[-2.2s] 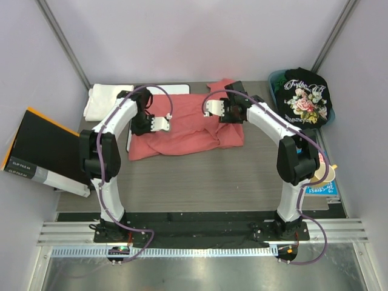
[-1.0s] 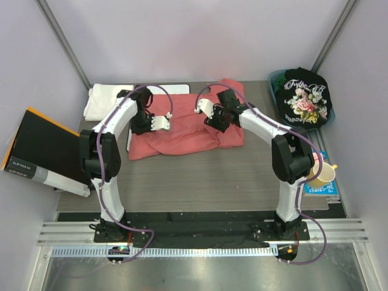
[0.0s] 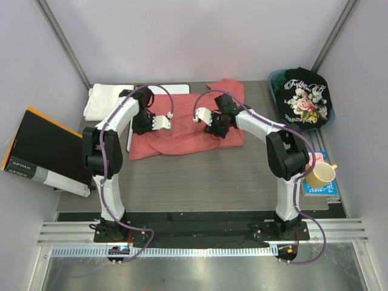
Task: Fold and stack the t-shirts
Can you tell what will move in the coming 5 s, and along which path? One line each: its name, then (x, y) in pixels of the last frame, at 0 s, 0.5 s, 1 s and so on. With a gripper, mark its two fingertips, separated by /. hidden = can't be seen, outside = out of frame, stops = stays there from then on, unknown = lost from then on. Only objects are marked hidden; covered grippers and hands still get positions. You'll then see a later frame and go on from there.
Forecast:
red t-shirt: (189, 121) (189, 121) (189, 120) (193, 112) (202, 99) (215, 107) (203, 112) (205, 71) (212, 43) (204, 118) (200, 152)
robot's left gripper: (140, 135)/(140, 135) (141, 135)/(141, 135) (142, 130)/(142, 130) (138, 96)/(138, 96) (124, 81)/(124, 81) (119, 92)/(119, 92) (122, 59)/(122, 59) (128, 22)/(128, 22) (107, 32)/(107, 32) (138, 157)/(138, 157) (138, 167)/(138, 167)
robot's right gripper: (216, 136)/(217, 126) (217, 130)/(217, 130) (219, 106)/(219, 106) (264, 52)/(264, 52) (285, 60)/(285, 60) (308, 54)/(308, 54) (311, 24)/(311, 24) (300, 7)/(300, 7) (323, 9)/(323, 9) (272, 156)/(272, 156) (274, 170)/(274, 170)

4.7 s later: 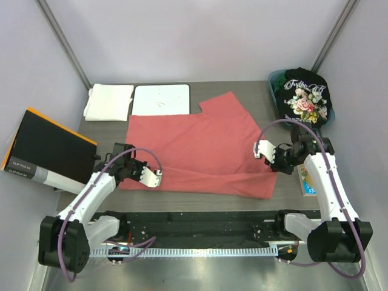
red t-shirt: (200, 150) (199, 153) (199, 151) (198, 148) (197, 143) (203, 103) (199, 84) (195, 137) (201, 160) stops
robot's left gripper: (138, 166)/(138, 166) (138, 171)/(138, 171) (135, 171)/(135, 171) (131, 151)/(131, 151) (128, 159)/(128, 159) (135, 69)/(135, 69) (134, 67)/(134, 67) (132, 173)/(132, 173) (130, 193)/(130, 193) (130, 178)/(130, 178) (132, 169)/(132, 170)
robot's right gripper: (273, 169)/(273, 169) (273, 162)/(273, 162) (268, 147)/(268, 147) (265, 135)/(265, 135) (261, 126)/(261, 126) (267, 45)/(267, 45) (292, 43)/(292, 43) (270, 156)/(270, 156) (270, 167)/(270, 167) (265, 151)/(265, 151) (264, 147)/(265, 147)

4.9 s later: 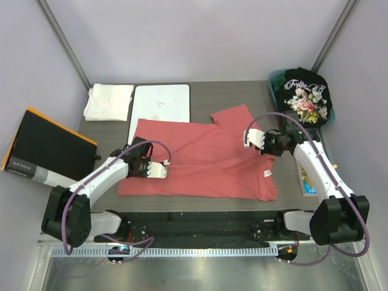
red t-shirt: (201, 158) (201, 158) (201, 158) (201, 157) (202, 153) (202, 141) (200, 138) stops
robot's left gripper: (132, 170)/(132, 170) (129, 154)/(129, 171) (136, 154)/(136, 155) (141, 143)/(141, 143) (141, 135)/(141, 135) (140, 122)/(140, 122) (134, 119)/(135, 124) (138, 104)/(142, 115) (140, 107)/(144, 119) stops
robot's right gripper: (265, 149)/(265, 149) (265, 152)/(269, 137) (257, 159)/(257, 159) (254, 166)/(254, 166) (253, 158)/(253, 158) (254, 144)/(254, 144) (258, 148)/(260, 145) (238, 119)/(242, 111) (229, 131)/(231, 125) (231, 140)/(233, 134) (230, 135)/(230, 135)

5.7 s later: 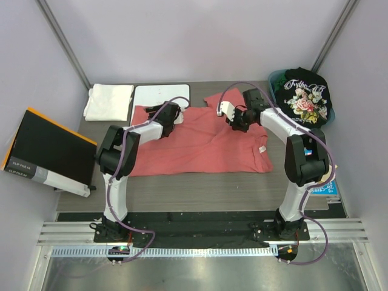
robot's right gripper: (234, 128)/(234, 128) (232, 125)/(232, 124) (234, 130)/(236, 123) (219, 116)/(222, 110) (221, 122)/(222, 121) (220, 126)/(223, 120) (219, 127)/(221, 121) (215, 133)/(217, 128) (217, 131)/(217, 131) (217, 125)/(217, 125) (218, 127)/(219, 123)

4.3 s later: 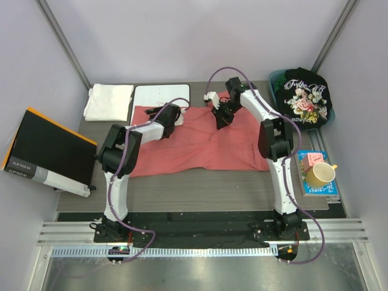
robot's left gripper: (146, 112)/(148, 124) (146, 112)/(148, 124) (146, 112)/(148, 124) (145, 115)/(147, 127) (137, 128)/(139, 143) (139, 153)/(139, 153) (136, 154)/(136, 154) (135, 150)/(135, 152) (136, 152)/(137, 157) (134, 135)/(135, 140) (133, 119)/(140, 137)
robot's right gripper: (218, 128)/(218, 128) (217, 123)/(217, 123) (224, 128)/(226, 123) (236, 119)/(236, 119) (254, 136)/(254, 136) (254, 166)/(254, 166) (255, 162)/(255, 162) (261, 160)/(261, 160) (267, 161)/(267, 161) (269, 161)/(269, 161) (261, 153)/(265, 145)

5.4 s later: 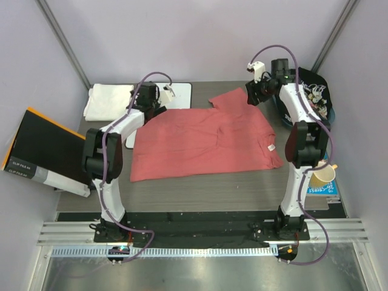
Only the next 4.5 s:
robot's left gripper: (136, 93)/(146, 110) (135, 91)/(144, 108) (140, 97)/(147, 113) (144, 99)/(148, 115) (146, 106)/(148, 119) (146, 110)/(148, 121) (147, 118)/(147, 119) (147, 119)/(147, 119) (145, 116)/(145, 116) (143, 116)/(143, 116)
robot's right gripper: (248, 103)/(257, 98) (242, 103)/(250, 100) (240, 97)/(248, 95) (239, 95)/(248, 93) (237, 95)/(247, 95) (238, 90)/(246, 91) (236, 93)/(236, 93) (238, 95)/(238, 95) (240, 92)/(240, 92) (241, 90)/(241, 90)

